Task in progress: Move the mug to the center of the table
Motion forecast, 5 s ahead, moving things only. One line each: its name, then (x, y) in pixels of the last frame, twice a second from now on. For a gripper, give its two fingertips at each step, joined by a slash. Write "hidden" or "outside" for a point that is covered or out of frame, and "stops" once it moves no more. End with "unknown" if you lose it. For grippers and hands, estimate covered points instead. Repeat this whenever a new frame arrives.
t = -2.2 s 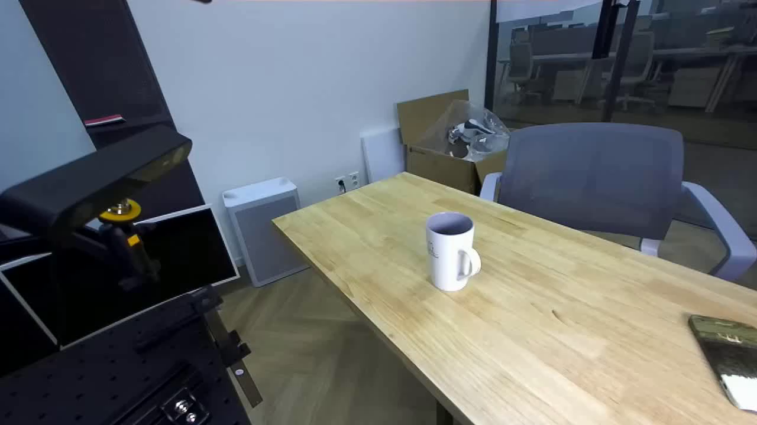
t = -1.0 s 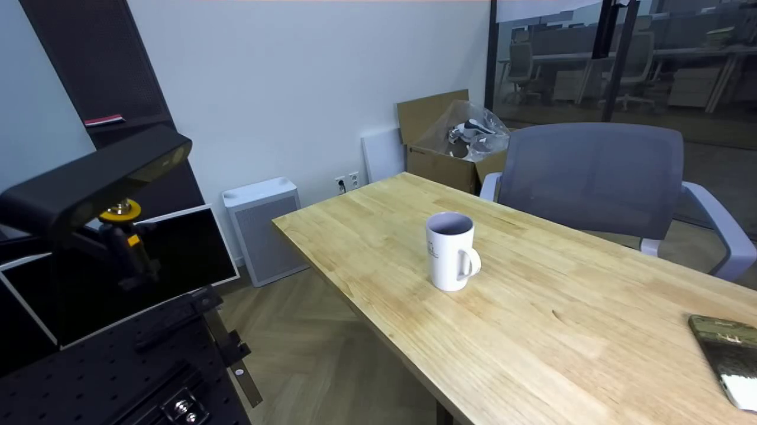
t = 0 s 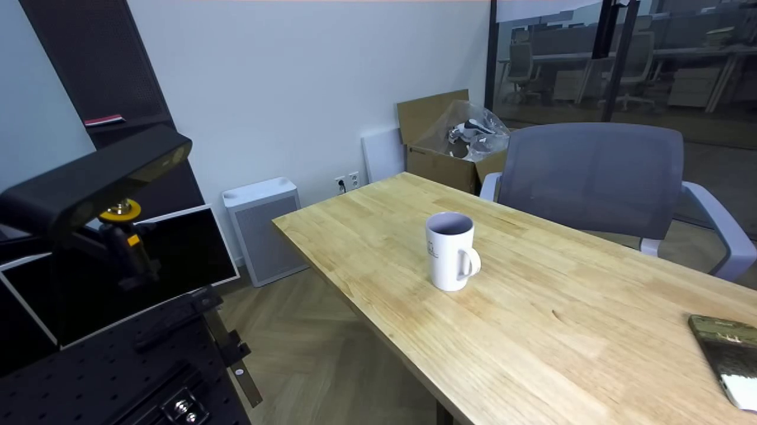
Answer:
black two-finger gripper: outside outside outside outside outside (409, 96)/(463, 99) (408, 96)/(462, 98) (404, 112)/(457, 116) (394, 146)/(446, 154) (389, 171)/(438, 180) (393, 185)/(441, 196)

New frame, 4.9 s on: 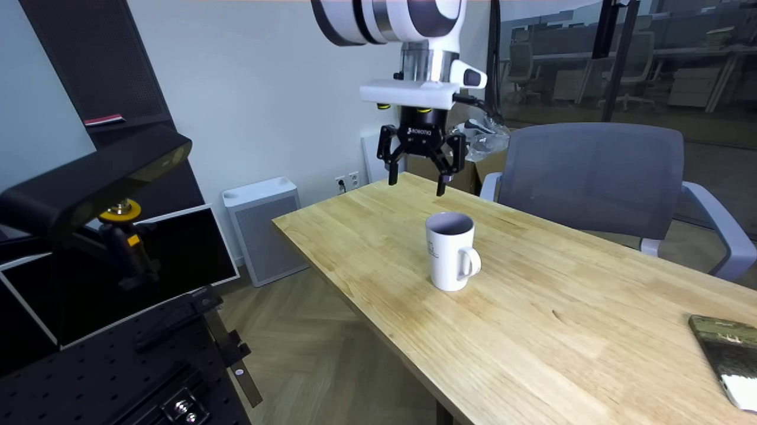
black two-finger gripper: (393, 184)/(440, 195) (397, 192)/(445, 203) (402, 199)/(451, 211) (403, 206)/(452, 217) (404, 214)/(454, 225) (405, 226)/(454, 237) (403, 240)/(452, 249) (407, 254)/(444, 259) (418, 259)/(434, 260) (425, 257)/(432, 258) (430, 250)/(437, 251)

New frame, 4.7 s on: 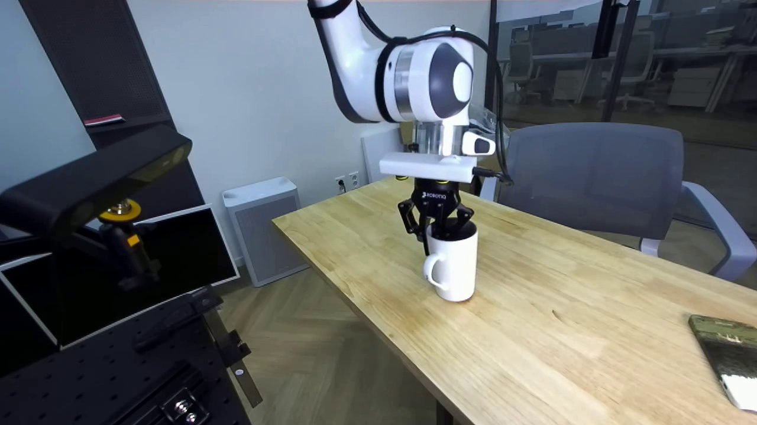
white mug: (452, 261) (457, 252) (468, 243) (506, 268) (543, 293) (559, 297) (575, 301) (598, 306) (607, 308) stops
black two-finger gripper: (427, 255)/(434, 256) (434, 245)/(440, 246) (444, 237)/(450, 238) (475, 259)/(483, 261) (507, 281)/(517, 284) (522, 283)/(533, 287) (537, 285)/(548, 289) (557, 290)/(570, 294) (564, 294)/(577, 298) (555, 294)/(600, 306) (545, 288)/(623, 309)

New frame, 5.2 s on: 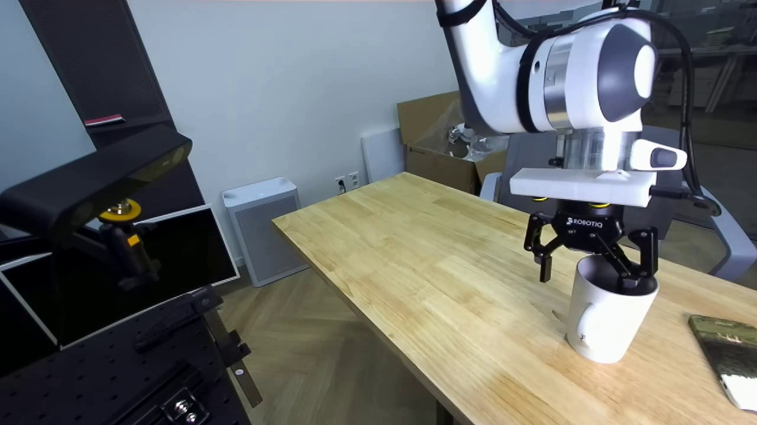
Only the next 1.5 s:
black two-finger gripper: (544, 281)/(623, 303) (552, 270)/(628, 292) (561, 250)/(643, 267) (562, 221)/(652, 234)

